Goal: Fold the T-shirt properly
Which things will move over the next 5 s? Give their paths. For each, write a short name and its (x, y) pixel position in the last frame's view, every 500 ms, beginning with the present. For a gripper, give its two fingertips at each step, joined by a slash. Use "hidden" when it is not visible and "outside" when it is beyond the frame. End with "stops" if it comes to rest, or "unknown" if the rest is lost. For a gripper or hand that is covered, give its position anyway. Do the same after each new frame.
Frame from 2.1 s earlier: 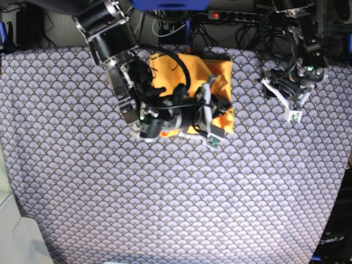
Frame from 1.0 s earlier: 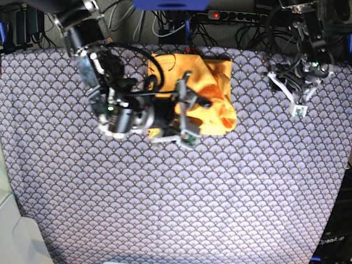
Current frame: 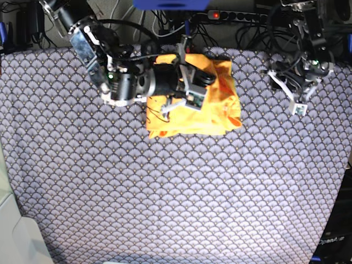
yellow T-shirt: (192, 95) (197, 94) (197, 94) (197, 94) (192, 97) (191, 98) (190, 99) (189, 101) (183, 108) (171, 115) (171, 115)
robot's left gripper: (285, 89)/(272, 87) (291, 86)/(278, 84) (277, 79)/(265, 71) (245, 109)/(232, 102) (231, 132)/(217, 125) (266, 96)/(252, 90) (237, 82)/(224, 74) (227, 82)/(215, 74) (220, 115)/(208, 107) (215, 144)/(202, 138) (295, 117)/(283, 110)
robot's right gripper: (212, 77)/(211, 78) (186, 96)/(185, 97) (141, 108)/(141, 109) (137, 98)/(136, 99) (134, 95)/(134, 96) (122, 119)/(121, 120) (131, 131)/(131, 132) (153, 130)/(152, 131) (149, 106)/(149, 107) (138, 85)/(138, 85) (69, 91)/(69, 91)

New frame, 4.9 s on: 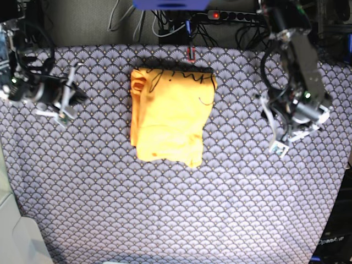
robot's left gripper: (279, 125)/(265, 117) (295, 62)/(295, 62) (292, 40)/(292, 40) (307, 27)/(307, 27) (307, 27)/(307, 27) (307, 25)/(307, 25) (308, 24)/(308, 24) (311, 23)/(311, 23) (298, 13)/(298, 13) (260, 23)/(259, 23) (244, 22)/(244, 22)
robot's right gripper: (88, 98)/(87, 99) (64, 81)/(64, 82) (133, 119)/(133, 120) (177, 85)/(176, 85) (171, 76)/(171, 77) (210, 94)/(209, 95) (204, 69)/(203, 70) (187, 93)/(187, 94) (69, 73)/(68, 74) (56, 27)/(55, 27) (67, 3)/(66, 3)

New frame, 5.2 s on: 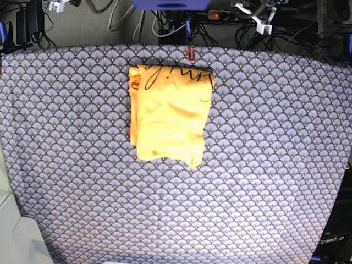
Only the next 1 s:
robot's left gripper: (240, 21)/(240, 21) (244, 12)/(244, 12) (249, 15)/(249, 15)
robot's right gripper: (78, 4)/(78, 4) (91, 2)/(90, 2) outside

